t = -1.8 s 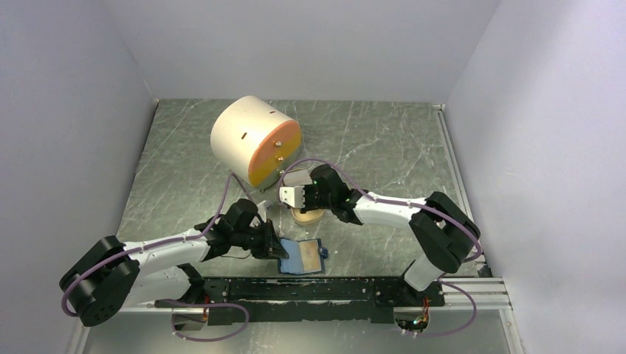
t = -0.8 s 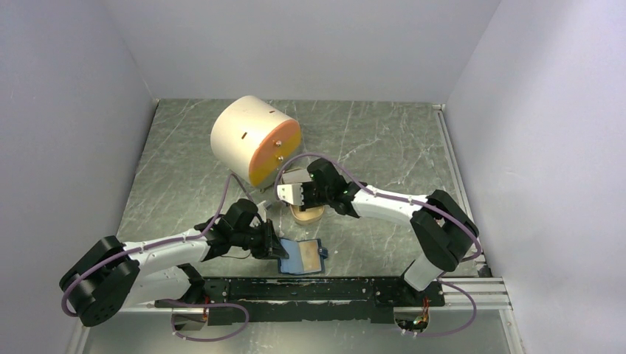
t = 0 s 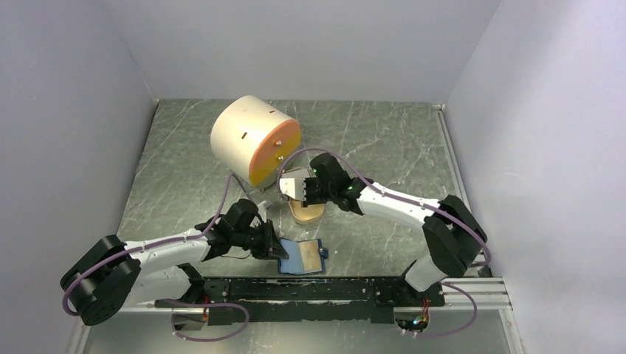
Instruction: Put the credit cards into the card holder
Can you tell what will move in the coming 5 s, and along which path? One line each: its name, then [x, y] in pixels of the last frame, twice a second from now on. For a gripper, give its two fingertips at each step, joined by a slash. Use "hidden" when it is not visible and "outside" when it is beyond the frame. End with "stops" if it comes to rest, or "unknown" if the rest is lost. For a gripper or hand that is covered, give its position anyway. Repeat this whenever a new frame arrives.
gold card with black stripe: hidden [299, 173] [316, 208] [317, 246] [312, 254] [313, 254] [312, 256] stops
robot's right gripper: [304, 191]/[304, 191] [307, 174]/[307, 174] [322, 212]/[322, 212] [319, 248]/[319, 248] [313, 247]/[313, 247] [314, 251]/[314, 251] stops

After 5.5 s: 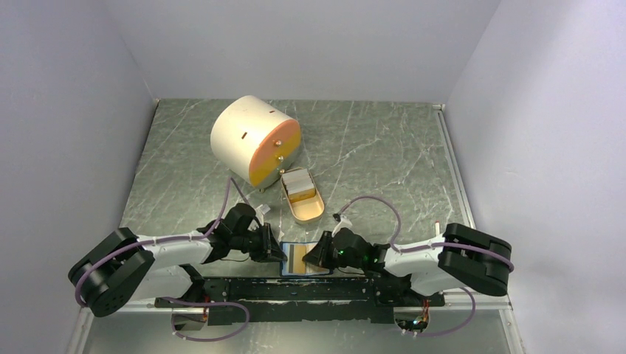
gold card with black stripe: [301, 258] [302, 258] [304, 258] [307, 259] [309, 259] [308, 259] [305, 259] [307, 260] [308, 260] [314, 259] [318, 257]
robot's left gripper: [285, 259]/[287, 258] [288, 257]/[290, 256] [292, 257]/[292, 257] [293, 257]/[293, 257] [295, 257]/[297, 256] [291, 257]/[294, 256] [294, 257]/[297, 256] [296, 256]/[296, 256] [296, 254]/[297, 253] [306, 254]/[306, 254] [304, 254]/[305, 254]

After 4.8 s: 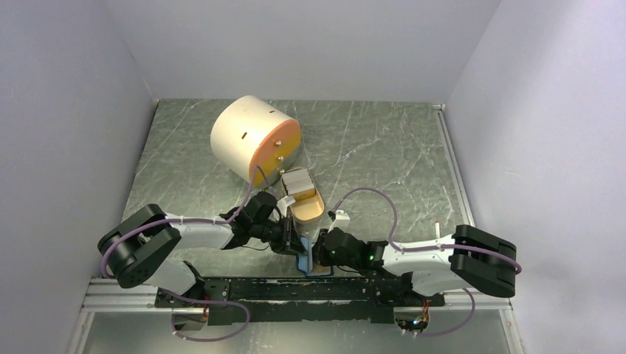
robot's left gripper: [307, 254]/[307, 254] [303, 250]/[304, 250] [299, 249]/[300, 249] [302, 251]/[303, 251] [295, 253]/[298, 252] [292, 256]/[294, 256] stops
robot's right gripper: [308, 253]/[311, 253] [324, 252]/[329, 252] [325, 254]/[329, 254] [326, 253]/[332, 253] [325, 225]/[339, 221] [319, 201]/[331, 190] [302, 200]/[308, 182] [299, 200]/[300, 182] [300, 195]/[300, 179] [300, 191]/[301, 179] [301, 190]/[301, 185]

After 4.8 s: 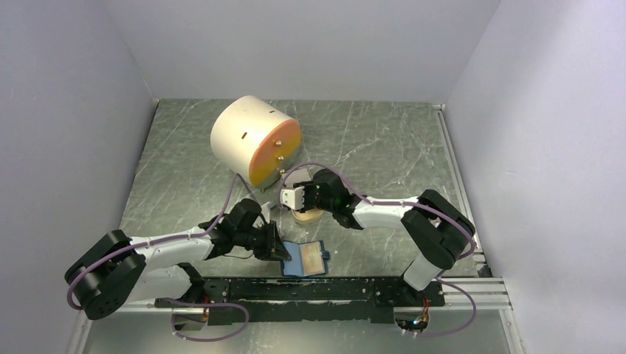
gold credit card: hidden hidden hidden [300, 181] [309, 219] [312, 237] [313, 246] [312, 251] [307, 255] stops
robot's right gripper: [300, 191]/[301, 183] [303, 191]/[303, 189] [307, 191]/[307, 191] [306, 182]/[306, 182] [315, 220]/[315, 220] [317, 240]/[317, 240] [318, 247]/[318, 247] [317, 250]/[317, 250] [310, 253]/[310, 253] [307, 254]/[309, 255] [309, 251]/[315, 253]

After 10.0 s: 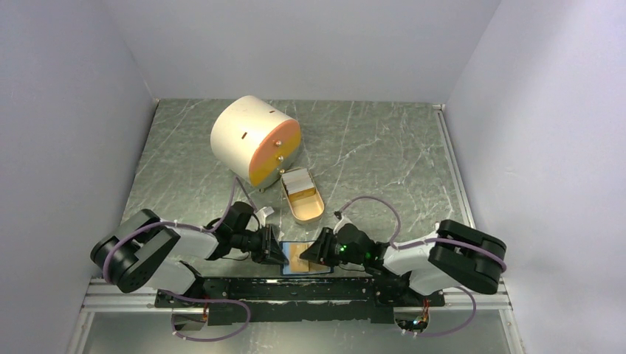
gold credit card: [299, 258] [301, 257] [300, 257] [303, 256] [306, 255] [308, 256] [311, 257] [311, 257] [307, 253] [309, 250] [313, 249]
robot's left gripper: [287, 263]/[288, 262] [288, 261]/[289, 260] [289, 260]/[291, 260] [292, 256]/[294, 255] [293, 254]/[294, 254] [296, 254]/[296, 254] [297, 255]/[298, 254] [297, 255]/[299, 254] [293, 254]/[293, 254] [296, 248]/[296, 248] [300, 250]/[300, 250]
robot's right gripper: [301, 256]/[307, 258] [305, 257]/[309, 258] [301, 258]/[305, 258] [302, 252]/[308, 252] [307, 253]/[310, 253] [302, 253]/[305, 253] [302, 253]/[304, 253] [302, 253]/[305, 253] [311, 249]/[315, 249] [318, 252]/[322, 252] [316, 252]/[321, 251]

